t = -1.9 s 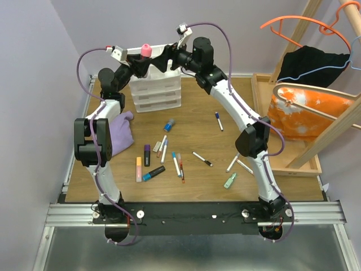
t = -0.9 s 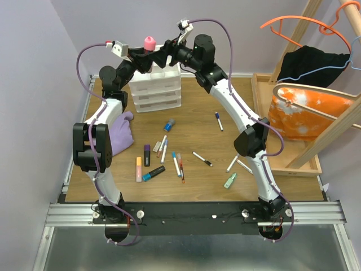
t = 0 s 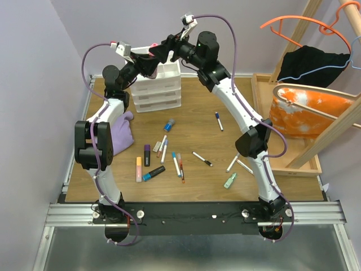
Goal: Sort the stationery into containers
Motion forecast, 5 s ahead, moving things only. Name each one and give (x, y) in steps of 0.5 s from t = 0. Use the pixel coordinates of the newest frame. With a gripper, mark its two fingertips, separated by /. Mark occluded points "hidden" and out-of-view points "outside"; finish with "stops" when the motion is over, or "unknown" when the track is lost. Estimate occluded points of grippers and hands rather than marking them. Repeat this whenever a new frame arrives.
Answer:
pink-capped pen tube: (153, 61) (154, 60) (154, 62) (148, 66) (147, 60) (140, 63) (137, 67) stops
robot's left gripper: (153, 54)/(159, 57) (154, 53)/(159, 56) (157, 54)/(162, 57) (141, 64)/(147, 67) (125, 64)/(139, 70) (99, 74)/(117, 76) (100, 77)/(118, 79) (101, 78)/(118, 80) (102, 80)/(118, 80) (114, 100)/(131, 103) (136, 91)/(141, 93)
robot's right gripper: (150, 49)/(160, 43) (151, 51)/(162, 47) (152, 51)/(158, 49) (139, 61)/(143, 56) (143, 53)/(148, 47) (131, 62)/(136, 54) (132, 66)/(137, 58) (132, 65)/(143, 53) (135, 64)/(148, 51) (162, 69)/(179, 55) (183, 97)/(190, 93)

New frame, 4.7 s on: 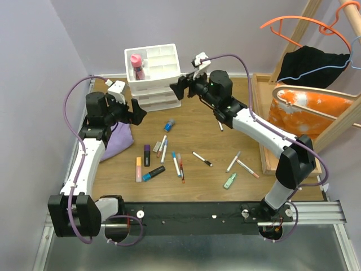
robot's left gripper: (129, 107)/(145, 111) (140, 82)/(140, 82) (143, 69)/(143, 69) (144, 66)/(144, 66) (144, 64)/(144, 64) (121, 33)/(138, 37) (126, 47)/(139, 48) (126, 49)/(137, 50) (128, 52)/(136, 52) (133, 51)/(137, 51) (132, 49)/(146, 49)
robot's right gripper: (171, 84)/(186, 75) (186, 97)/(191, 94) (193, 95)/(200, 92) (194, 93)/(201, 91) (194, 91)/(201, 89) (192, 89)/(200, 87) (194, 86)/(203, 83) (191, 88)/(201, 85) stops

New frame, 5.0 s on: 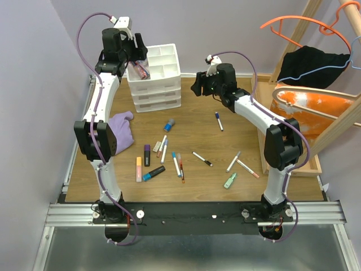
pink-capped pen tube: (138, 66) (138, 66) (138, 66) (142, 69) (146, 72) (161, 74) (169, 64) (165, 72) stops
white drawer organizer: (153, 78) (153, 78) (153, 78) (157, 80) (161, 82) (175, 86) (183, 80) (180, 85) stops
small clear round jar: (142, 58) (142, 58) (142, 58) (145, 61) (148, 64) (164, 66) (175, 58) (169, 64) stops
robot's left gripper: (132, 49)/(146, 49) (106, 52)/(121, 50) (107, 73)/(122, 71) (107, 75)/(121, 72) (117, 81)/(130, 77) (134, 81)/(147, 77) (138, 78)/(152, 75) (138, 55)/(152, 52) (147, 60)/(153, 58) (152, 59)/(152, 59) (153, 55)/(153, 55)
robot's right gripper: (192, 88)/(201, 85) (182, 70)/(191, 67) (174, 63)/(182, 61) (174, 70)/(179, 69) (186, 71)/(188, 71) (202, 77)/(204, 77) (209, 76)/(210, 77) (206, 78)/(207, 78) (197, 73)/(204, 72) (171, 77)/(171, 77) (168, 84)/(168, 84)

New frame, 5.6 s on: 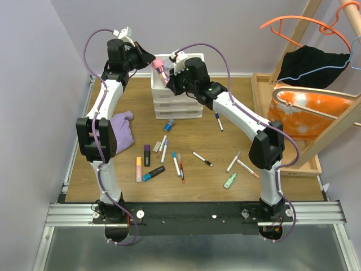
robot's left gripper: (154, 57)/(154, 57) (158, 57)/(158, 57) (161, 56)/(161, 56) (163, 55)/(163, 55) (166, 56)/(166, 56) (157, 35)/(157, 35) (152, 46)/(152, 46) (151, 54)/(151, 54) (153, 56)/(153, 56) (154, 55)/(154, 55) (154, 51)/(154, 51)

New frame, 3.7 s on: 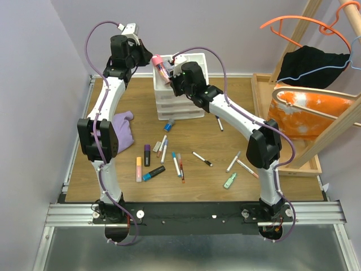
pink-capped pen tube: (161, 69) (162, 68) (163, 68) (163, 67) (164, 66) (165, 66) (166, 65) (166, 64) (166, 64) (168, 65) (170, 66)
robot's left gripper: (152, 55)/(152, 55) (154, 57)/(154, 57) (154, 53)/(154, 53) (152, 42)/(152, 42) (155, 47)/(155, 47) (162, 48)/(162, 48) (160, 49)/(160, 49) (149, 47)/(149, 47) (149, 49)/(149, 49) (148, 50)/(149, 50) (146, 51)/(149, 51)
robot's right gripper: (172, 84)/(172, 84) (169, 82)/(169, 82) (168, 81)/(168, 81) (168, 80)/(168, 80) (169, 80)/(169, 80) (170, 79)/(170, 79) (171, 79)/(171, 79) (172, 78)/(172, 78) (172, 75)/(172, 75) (171, 76)/(171, 76) (169, 77)/(169, 77)

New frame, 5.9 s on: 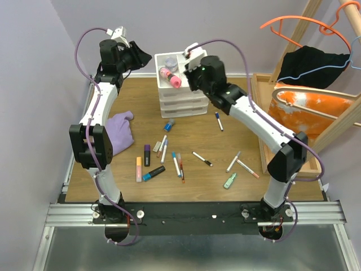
pink-capped pen tube: (170, 77) (171, 77) (171, 77) (171, 77) (171, 75) (172, 72) (172, 69) (173, 66) (173, 64) (173, 61) (174, 59)
robot's left gripper: (145, 57)/(150, 56) (145, 69)/(154, 67) (143, 69)/(153, 67) (144, 69)/(153, 67) (143, 70)/(153, 68) (144, 70)/(153, 68) (143, 70)/(153, 68) (143, 70)/(153, 68) (142, 69)/(151, 67) (160, 46)/(160, 46) (171, 53)/(171, 53)
robot's right gripper: (187, 76)/(187, 76) (179, 90)/(184, 86) (178, 89)/(181, 87) (178, 79)/(180, 78) (178, 78)/(182, 76) (181, 80)/(184, 79) (181, 82)/(183, 81) (179, 83)/(179, 82) (180, 74)/(180, 74) (182, 61)/(182, 61) (182, 63)/(182, 63)

